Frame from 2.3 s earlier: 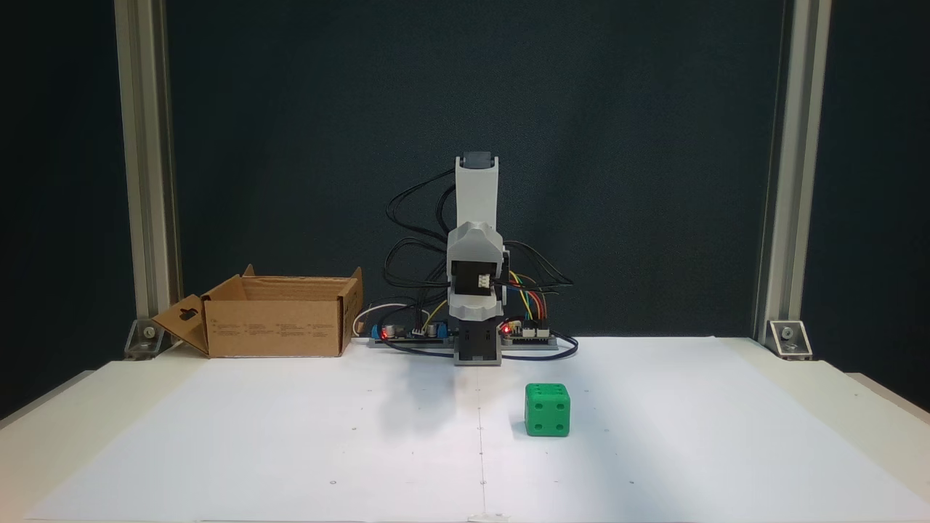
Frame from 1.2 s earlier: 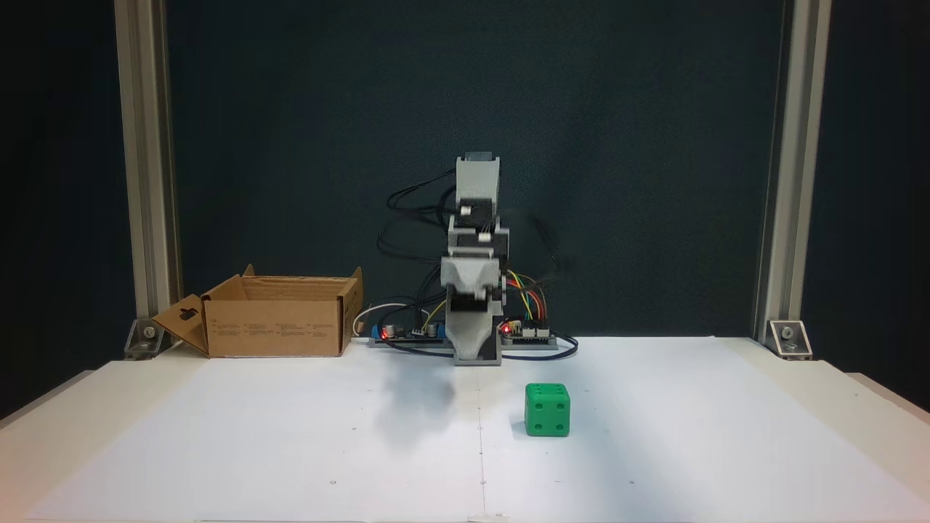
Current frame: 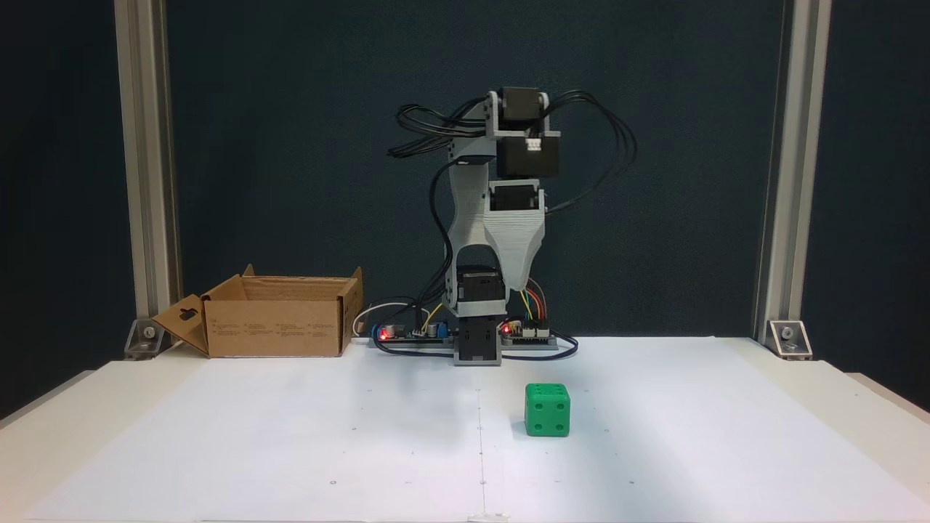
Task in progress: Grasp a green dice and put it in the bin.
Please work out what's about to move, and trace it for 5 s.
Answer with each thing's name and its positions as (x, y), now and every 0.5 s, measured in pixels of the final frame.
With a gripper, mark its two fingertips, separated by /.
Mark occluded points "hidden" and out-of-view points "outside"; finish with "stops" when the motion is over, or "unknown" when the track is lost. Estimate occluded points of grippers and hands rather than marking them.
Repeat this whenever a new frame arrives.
robot gripper: (516, 288)/(513, 288) (521, 301)/(518, 300) (526, 314)/(524, 313) (531, 339)/(528, 337) (536, 368)/(533, 365) (540, 392)/(537, 385) (545, 413)/(541, 400) (548, 425)/(543, 408) (549, 430)/(543, 411) (551, 430)/(545, 411) (542, 417)/(538, 400)

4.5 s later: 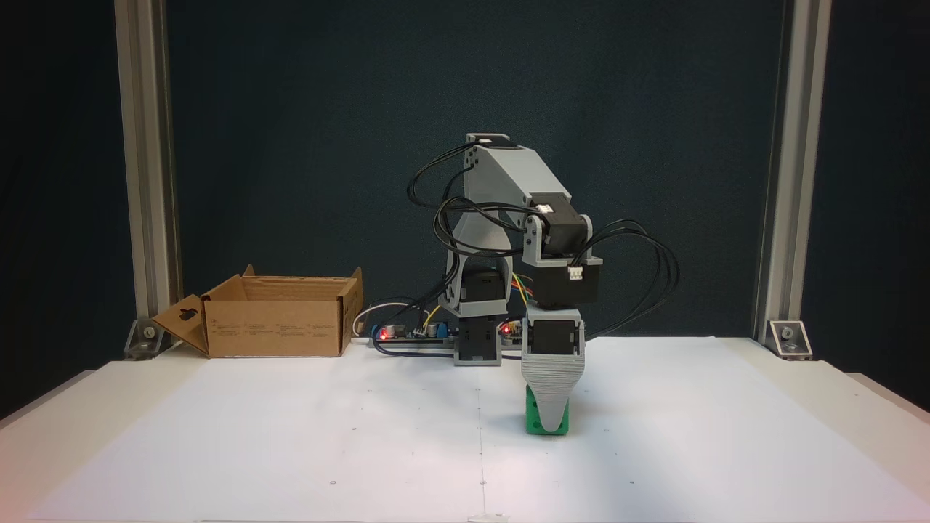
green dice: (546, 410) (539, 398) (460, 344) (380, 290) (312, 254) (259, 245) (259, 284) (259, 307) hidden hidden hidden
robot gripper: (551, 430)/(545, 411) (542, 417)/(538, 400) (451, 358)/(468, 349) (360, 300)/(398, 298) (285, 258)/(334, 264) (234, 243)/(279, 257) (237, 245)/(290, 264) (229, 236)/(289, 262) (225, 214)/(288, 252) (349, 207)/(387, 260) (463, 180)/(469, 248)

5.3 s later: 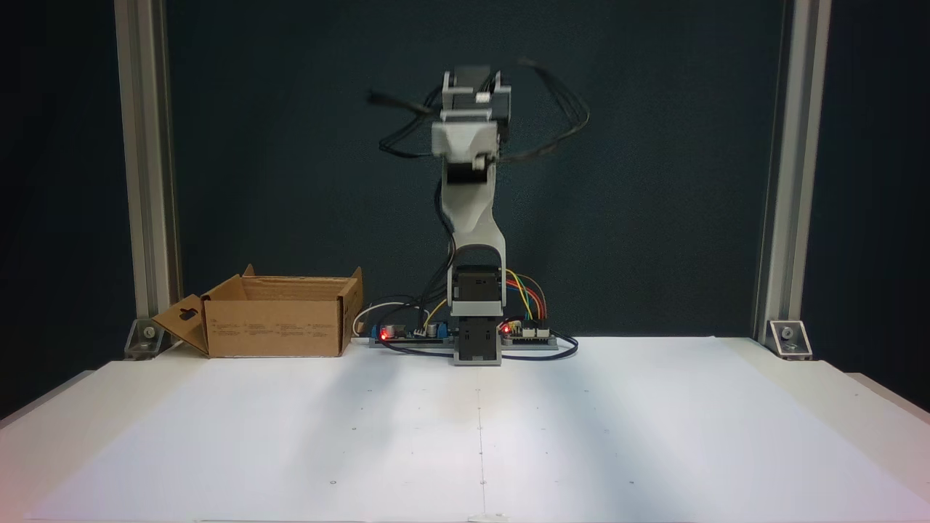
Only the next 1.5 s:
robot gripper: (461, 150)/(466, 230) (459, 293)/(464, 346) (464, 325)/(467, 384) (468, 288)/(471, 369)

